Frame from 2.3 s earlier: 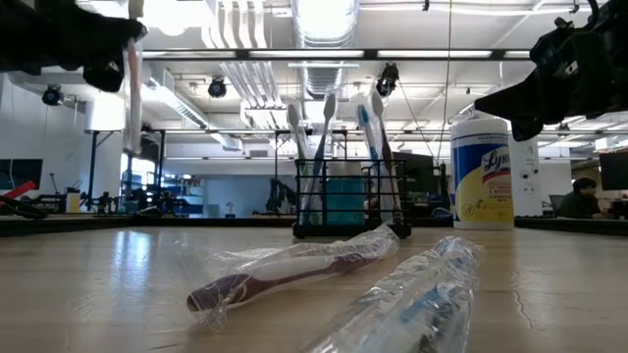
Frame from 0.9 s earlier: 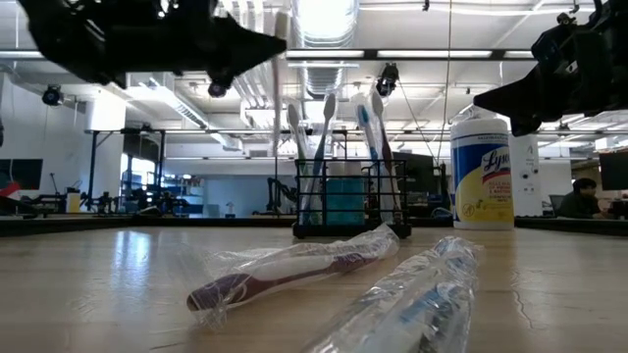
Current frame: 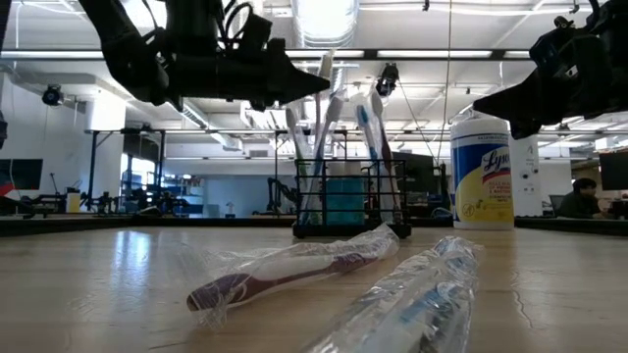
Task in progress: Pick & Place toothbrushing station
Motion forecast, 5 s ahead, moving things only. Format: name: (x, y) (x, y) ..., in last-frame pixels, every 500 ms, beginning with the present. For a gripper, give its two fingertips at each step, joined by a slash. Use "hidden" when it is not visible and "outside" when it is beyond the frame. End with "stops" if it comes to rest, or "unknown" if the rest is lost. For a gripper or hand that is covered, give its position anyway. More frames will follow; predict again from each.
wrapped pale pink toothbrush: (320, 123) (321, 142) (320, 163) (318, 164) (314, 162) stops
robot's left gripper: (326, 83)/(327, 83) (330, 108)/(330, 108) (332, 132)/(333, 132) (330, 123)/(332, 122) (323, 133)/(330, 129) (309, 101)/(314, 91) (270, 41)/(267, 27) (209, 36)/(209, 36) (189, 76)/(188, 76) (174, 92)/(174, 92) (170, 70)/(169, 70)

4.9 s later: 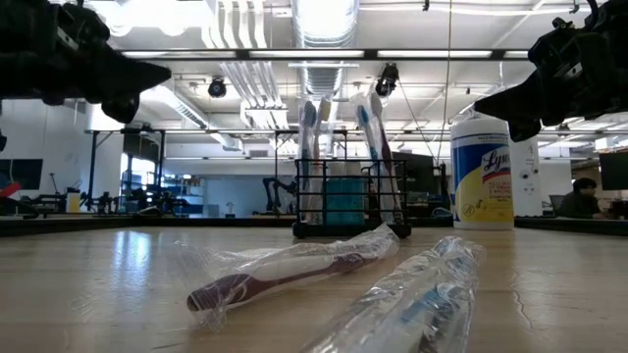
wrapped purple toothbrush: (289, 270) (289, 270) (289, 270) (289, 270) (289, 270) (289, 270) (289, 270) (291, 269) (278, 252) (237, 192) (190, 121)
robot's left gripper: (170, 86)/(170, 86) (196, 18)/(196, 18) (279, 6)/(279, 3) (343, 50)/(345, 41) (332, 153)/(360, 129) (347, 216)/(399, 196) (338, 258)/(386, 257) (320, 305)/(355, 323) (339, 287)/(340, 288) (345, 81)/(345, 81) (217, 45)/(217, 44)
robot's right gripper: (474, 105)/(474, 106) (474, 106)/(474, 106) (475, 105)/(475, 105) (475, 104)/(475, 104) (476, 109)/(476, 109) (477, 109)/(477, 109) (479, 110)/(479, 110) (479, 110)/(479, 110) (480, 111)/(480, 111) (482, 119)/(482, 119) (483, 123)/(483, 123)

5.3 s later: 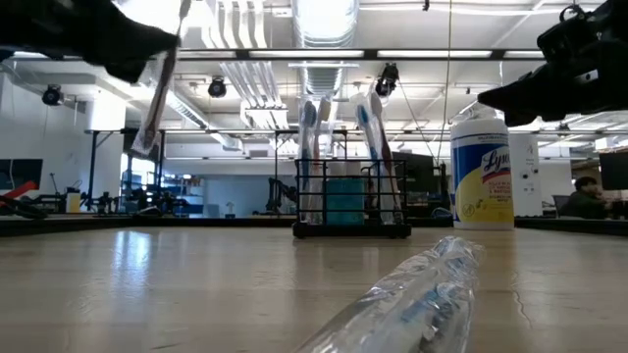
wrapped purple toothbrush: (162, 78) (146, 75) (141, 64) (176, 51) (298, 73) (314, 82) (325, 110) (326, 134) (321, 150) (319, 157) (319, 158)
robot's left gripper: (180, 42)/(179, 42) (154, 47)/(153, 46) (139, 38)/(139, 38) outside (309, 29)/(309, 29) (330, 44)/(330, 44) (336, 83)/(336, 83) (342, 114)/(342, 114) (331, 105)/(333, 103) (316, 51)/(321, 43) (335, 66)/(335, 66)
robot's right gripper: (478, 99)/(478, 99) (478, 90)/(478, 90) (477, 74)/(477, 74) (477, 70)/(477, 70) (477, 76)/(477, 76) stops

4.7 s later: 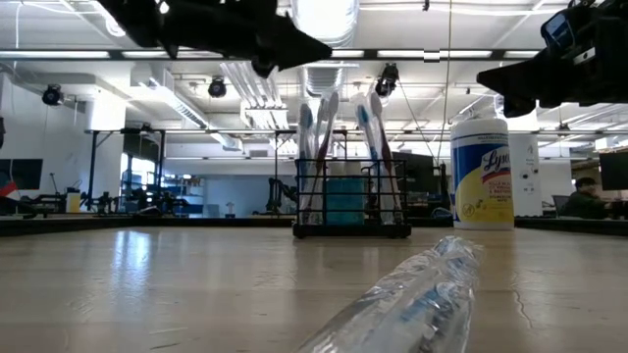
robot's left gripper: (326, 52)/(327, 49) (332, 80)/(332, 80) (312, 39)/(313, 38) (217, 33)/(217, 33) (199, 80)/(199, 80) (191, 97)/(191, 97) (191, 102)/(190, 101) (182, 108)/(181, 107) (174, 115)/(173, 115) (168, 117)/(167, 117) (167, 121)/(166, 120)
robot's right gripper: (477, 77)/(477, 77) (477, 77)/(477, 77) (477, 81)/(477, 81) (477, 82)/(477, 82) (476, 85)/(476, 85) (468, 92)/(468, 92) (448, 72)/(448, 72) (448, 23)/(448, 23) (383, 127)/(381, 131) (471, 164)/(407, 185) (486, 301)/(434, 289)

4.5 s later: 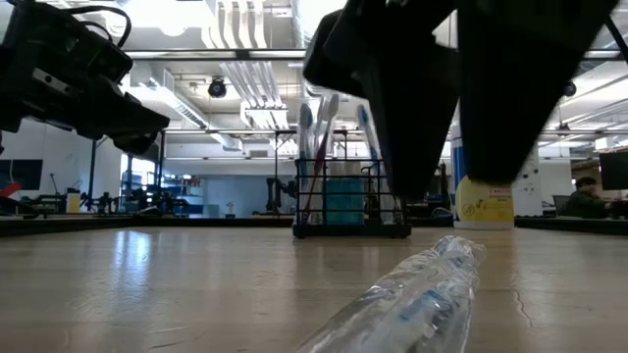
wrapped blue toothbrush: (414, 306) (408, 305) (387, 268) (310, 162) (265, 78) (253, 60) (242, 51) (230, 41) (211, 31) (199, 26) (207, 54)
robot's left gripper: (168, 117)/(167, 117) (167, 121)/(166, 120) (166, 125)/(165, 124) (155, 112)/(154, 110) (172, 39)/(150, 13) (210, 39)/outside (242, 35)/outside (235, 27)/outside (244, 58)/(223, 17) (249, 54)/(226, 13) (244, 40)/(241, 37)
robot's right gripper: (471, 164)/(407, 185) (486, 301)/(434, 289) (453, 281)/(446, 278) (367, 183)/(364, 180) (306, 82)/(303, 79) (288, 54)/(286, 51) (285, 52)/(283, 49) (278, 42)/(276, 39) (258, 29)/(256, 26) (249, 27)/(248, 23) (249, 25)/(247, 21)

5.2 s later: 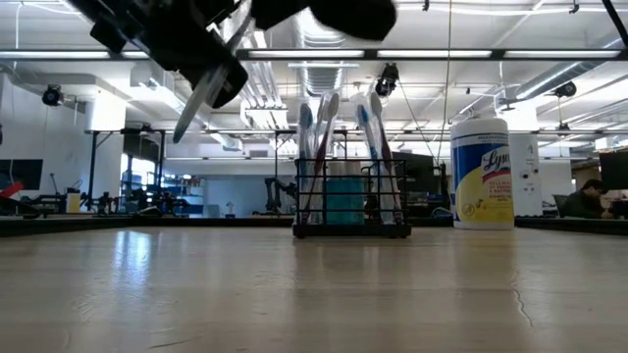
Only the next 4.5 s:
wrapped blue toothbrush: (214, 74) (204, 74) (206, 73) (209, 72) (219, 67) (239, 57) (241, 57) (249, 49) (353, 23) (441, 29)
robot's left gripper: (237, 61)/(235, 58) (219, 69)/(217, 68) (202, 76)/(200, 75) (210, 55)/(208, 54) (237, 50)/(235, 49) (257, 40)/(256, 38) (257, 37)/(255, 35) (258, 47)/(247, 39) (204, 28)/(174, 7) (131, 1)/(129, 0)
robot's right gripper: (260, 27)/(258, 21) outside (305, 5)/(308, 9) outside/(305, 7) outside/(265, 3) outside/(240, 9) outside outside outside outside

